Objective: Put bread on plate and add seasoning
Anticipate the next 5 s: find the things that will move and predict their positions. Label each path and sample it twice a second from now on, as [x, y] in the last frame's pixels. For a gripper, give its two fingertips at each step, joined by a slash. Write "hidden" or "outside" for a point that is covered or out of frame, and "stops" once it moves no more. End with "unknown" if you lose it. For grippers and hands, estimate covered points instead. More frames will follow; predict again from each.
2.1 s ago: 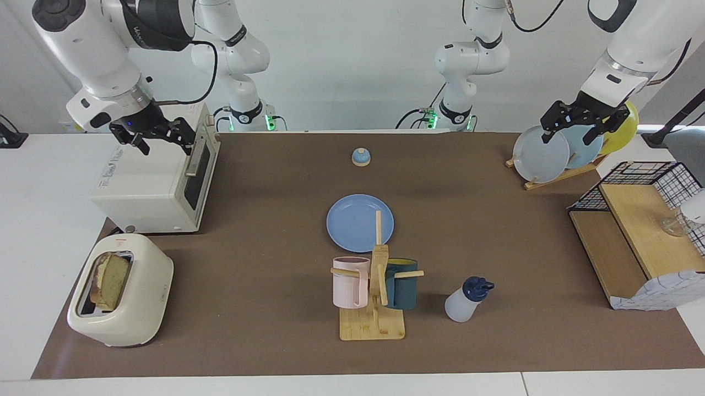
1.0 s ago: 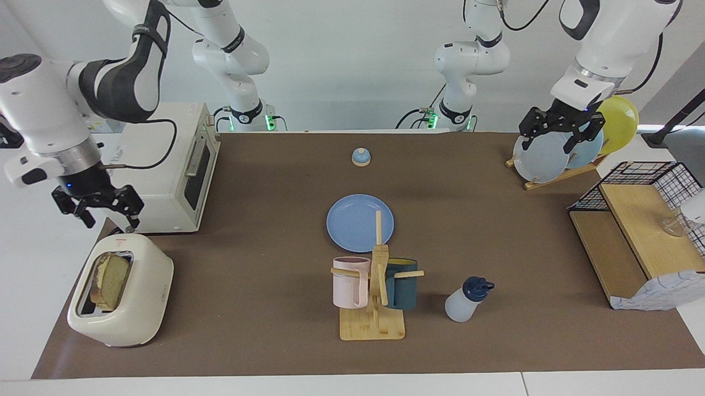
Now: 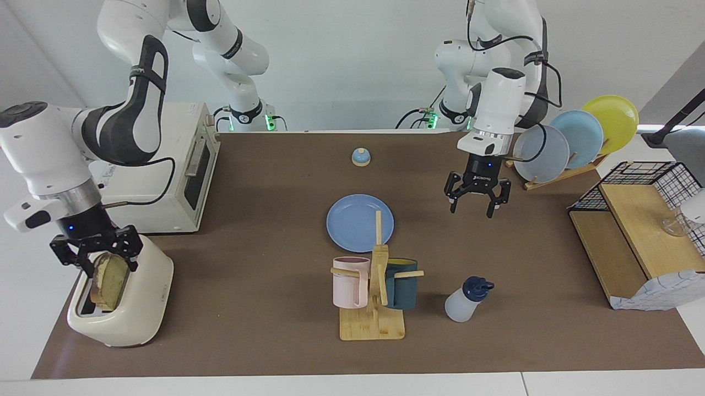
slice of bread: [110, 284] [107, 281] [131, 267] [213, 242] [315, 223] [361, 219] [368, 221] [365, 221] [358, 221] [355, 221] [349, 226]
seasoning bottle with blue cap: [466, 300] [466, 300] [466, 300] [466, 300] [466, 300] [466, 300] [466, 300] [466, 300] [467, 304] [464, 306] [480, 286]
robot's left gripper: [455, 212]/[489, 216] [442, 236]/[474, 240] [442, 263]/[474, 263] [442, 280]/[474, 278] [447, 293]/[479, 289] [447, 299]/[481, 296] [452, 302]/[485, 298] [447, 305]/[479, 301] [445, 315]/[478, 310] [450, 317]/[472, 315] [465, 298]/[487, 298]
robot's right gripper: [94, 276]/[134, 270] [105, 265]/[111, 264] [99, 250]/[104, 249] [217, 222]/[222, 221] [314, 206]/[318, 205] [358, 204]/[361, 203] [366, 206]/[369, 205] [361, 207]/[363, 206] [347, 208]/[359, 206] [336, 206]/[366, 200] [306, 204]/[339, 201]

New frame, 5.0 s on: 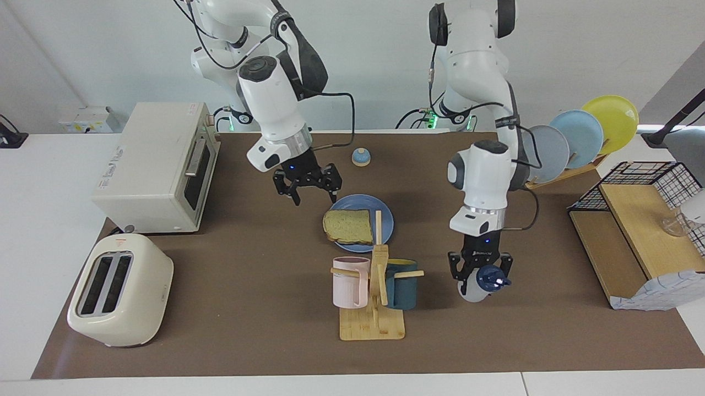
seasoning bottle with blue cap: [481, 284] [484, 200] [446, 159] [411, 132] stops
robot's left gripper: [466, 292]/[488, 292] [475, 204]/[493, 214] [436, 149]/[445, 163] [414, 135]/[420, 149] stops
robot's right gripper: [299, 204]/[333, 201] [204, 172]/[241, 174] [180, 141]/[217, 143] [161, 148]/[199, 151] [157, 148]/[195, 150] [214, 144]/[249, 138] [343, 108]/[376, 98] [385, 113]/[402, 108] [373, 123]/[389, 117] stops

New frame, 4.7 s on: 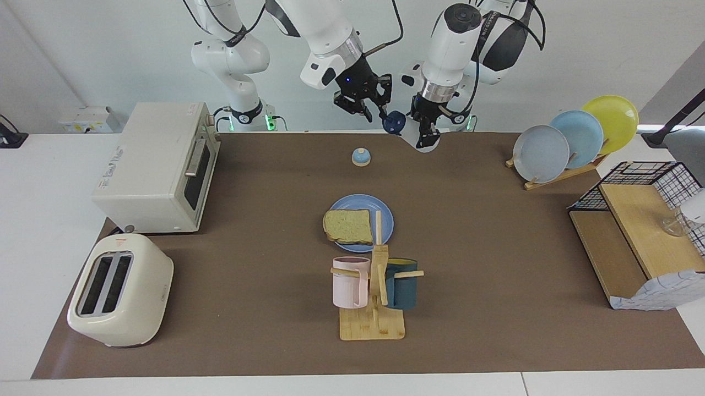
seasoning bottle with blue cap: [412, 131] [412, 131] [411, 132] [411, 131] [413, 132] [417, 150] [397, 175] [393, 180] [399, 184] [407, 186] [411, 194]
robot's left gripper: [415, 134]/[420, 147] [415, 134]/[420, 147] [415, 134]/[420, 148] [414, 134]/[419, 147] [416, 135]/[421, 148] [428, 152]/[435, 164] [409, 176]/[413, 188] [407, 179]/[410, 190] [422, 182]/[423, 193] [426, 180]/[425, 189] [420, 186]/[418, 196]
robot's right gripper: [372, 120]/[385, 116] [376, 117]/[387, 114] [379, 117]/[382, 116] [365, 125]/[367, 124] [307, 147]/[328, 144] [154, 155]/[191, 154] [171, 154]/[210, 152] [171, 147]/[211, 145] [151, 149]/[191, 149] stops

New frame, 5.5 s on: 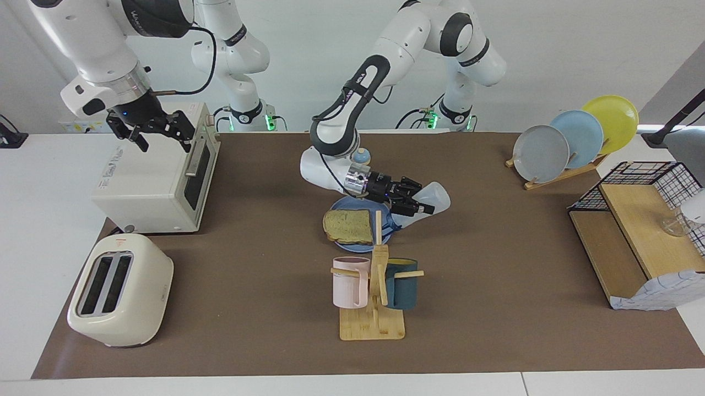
seasoning bottle with blue cap: [419, 206] [414, 205] [409, 205] [405, 202] [417, 191] [456, 188] [493, 202] [506, 232] [486, 257] [475, 276] [470, 286]
robot's left gripper: [437, 201]/[435, 211] [409, 190]/[405, 200] [437, 205]/[435, 216] [417, 196]/[414, 206] [434, 183]/[437, 192] [471, 180]/[485, 187] [489, 209]/[511, 214] [492, 243]/[514, 244] [470, 271]/[491, 274] [460, 291]/[479, 293] [458, 296]/[476, 299]

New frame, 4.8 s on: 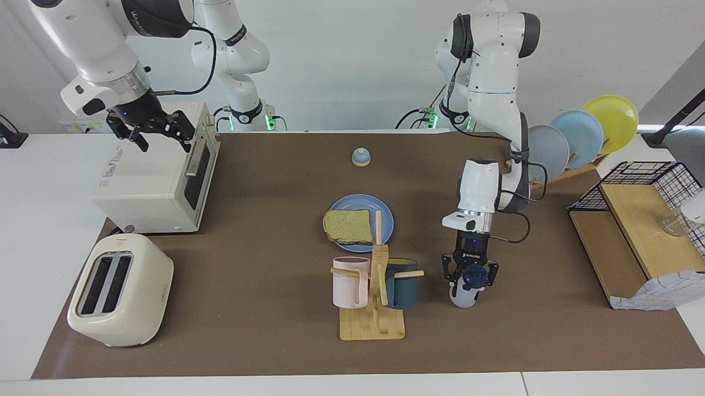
robot's left gripper: [457, 296]/[476, 299] [460, 297]/[477, 299] [457, 292]/[491, 296] [456, 287]/[489, 291] [452, 252]/[485, 256] [433, 215]/[468, 218] [481, 169]/[521, 173] [548, 153]/[588, 160] [550, 152]/[591, 157] [551, 146]/[588, 143] [544, 151]/[578, 149]

